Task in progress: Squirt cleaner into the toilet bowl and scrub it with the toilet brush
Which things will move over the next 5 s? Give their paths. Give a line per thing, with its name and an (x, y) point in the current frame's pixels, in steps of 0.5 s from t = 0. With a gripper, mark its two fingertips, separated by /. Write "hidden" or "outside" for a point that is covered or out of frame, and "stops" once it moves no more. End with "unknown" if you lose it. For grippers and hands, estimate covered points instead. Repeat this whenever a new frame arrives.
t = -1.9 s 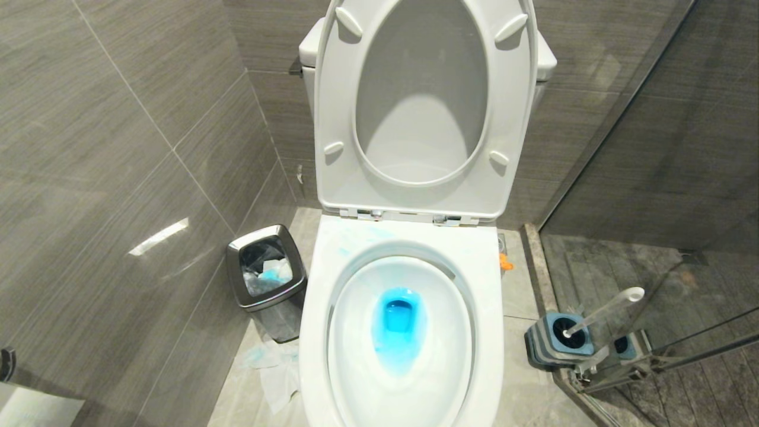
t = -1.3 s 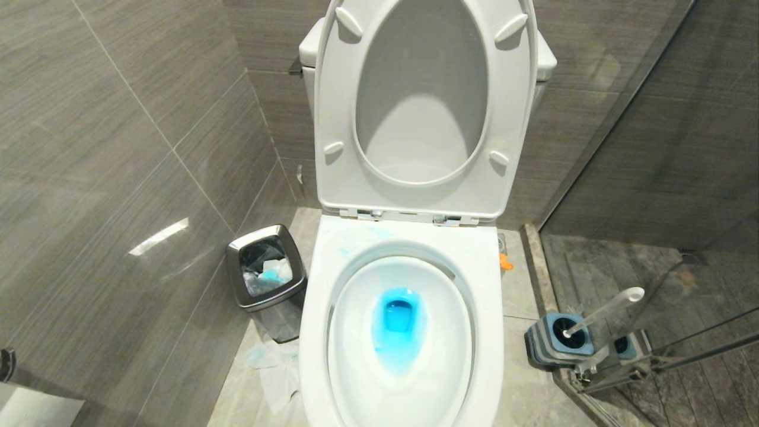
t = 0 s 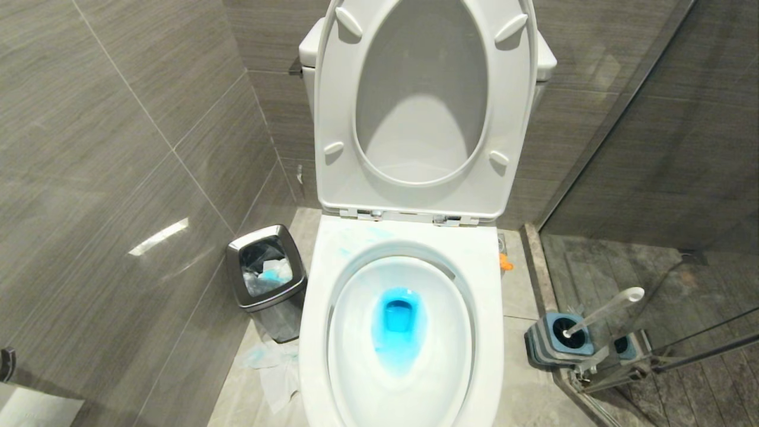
white cleaner bottle with orange cap: (490, 274) (490, 274) (490, 274) (490, 274) (492, 271) (498, 262) (508, 251) (516, 242) hidden hidden hidden

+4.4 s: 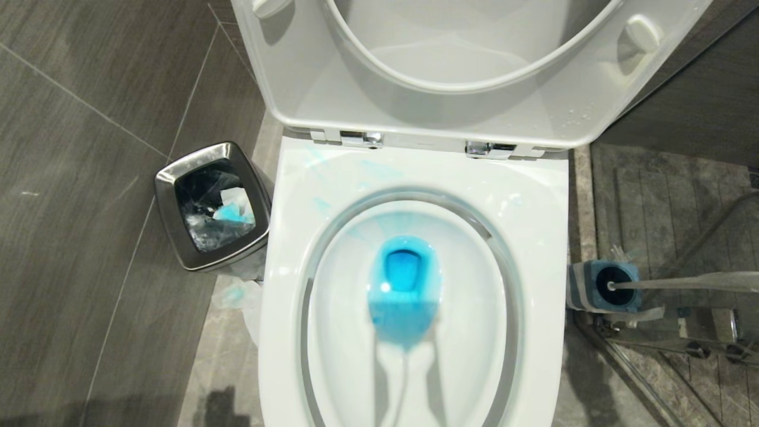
right gripper: outside outside (708, 357)/(758, 318) (694, 368)/(751, 328) (671, 387)/(739, 344) (632, 371)/(702, 330) (593, 320)/(656, 288) (578, 295)/(636, 269) (567, 300)/(618, 272) (558, 298)/(603, 270) (552, 291)/(594, 262)

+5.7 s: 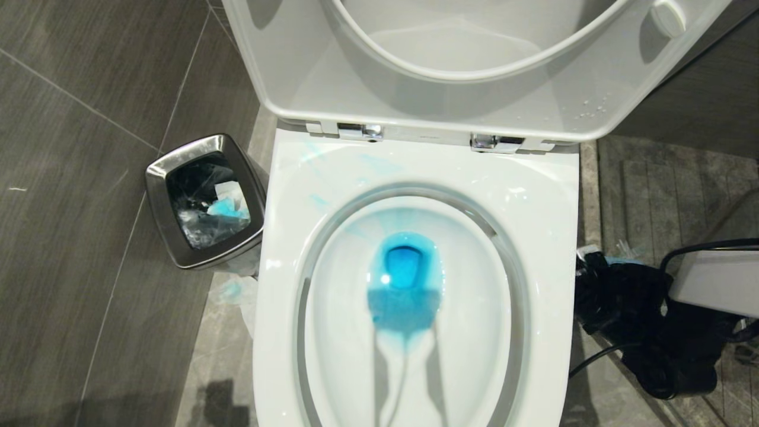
right gripper: (544, 282)/(581, 253) (545, 276)/(583, 246) (540, 270)/(574, 242) (536, 264)/(570, 236) (529, 264)/(563, 236) (524, 261)/(558, 234) (526, 251)/(559, 225) (528, 243)/(561, 217) (529, 237)/(562, 211) stops

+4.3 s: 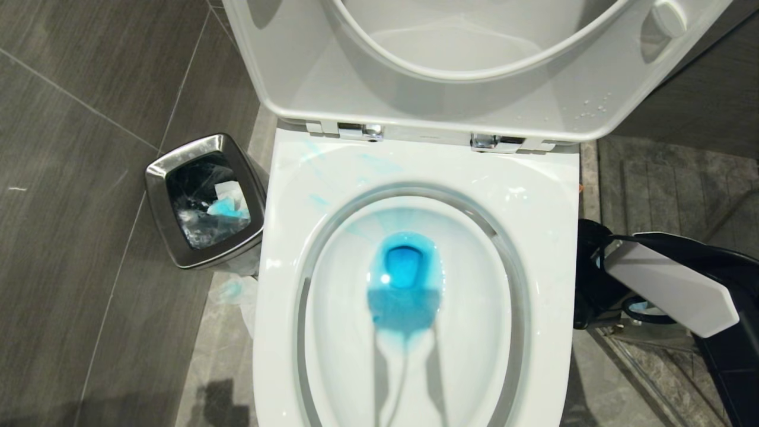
right gripper: (529, 232)/(563, 206) (527, 232)/(561, 207) (525, 230)/(560, 205) (525, 229)/(560, 204) (524, 230)/(559, 205) (523, 231)/(558, 206) (522, 233)/(557, 209) (522, 233)/(555, 210) (524, 230)/(553, 211) stops

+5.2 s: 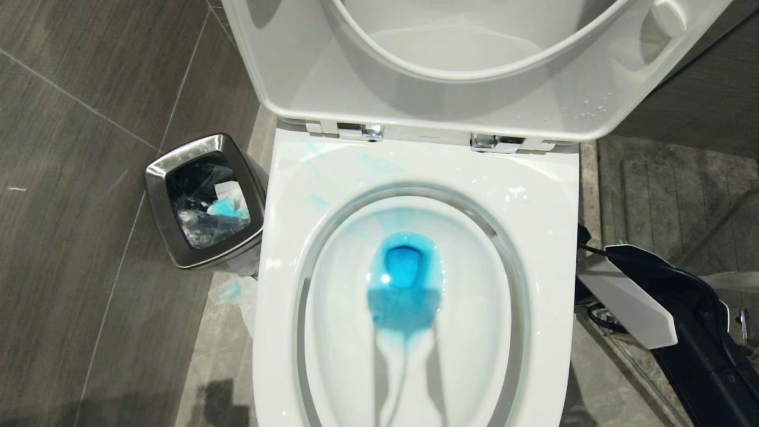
white cleaner bottle with orange cap: hidden hidden hidden (555, 197) (576, 180) (600, 164) (636, 148) (672, 140) (696, 140) (722, 149) (746, 167)
right gripper: (529, 227)/(548, 212) (529, 227)/(548, 212) (537, 216)/(556, 202) (548, 203)/(569, 188) (568, 184)/(591, 169) (591, 164)/(617, 148) (628, 145)/(659, 130) (665, 131)/(702, 116) (696, 128)/(737, 112) (714, 130)/(755, 114) outside

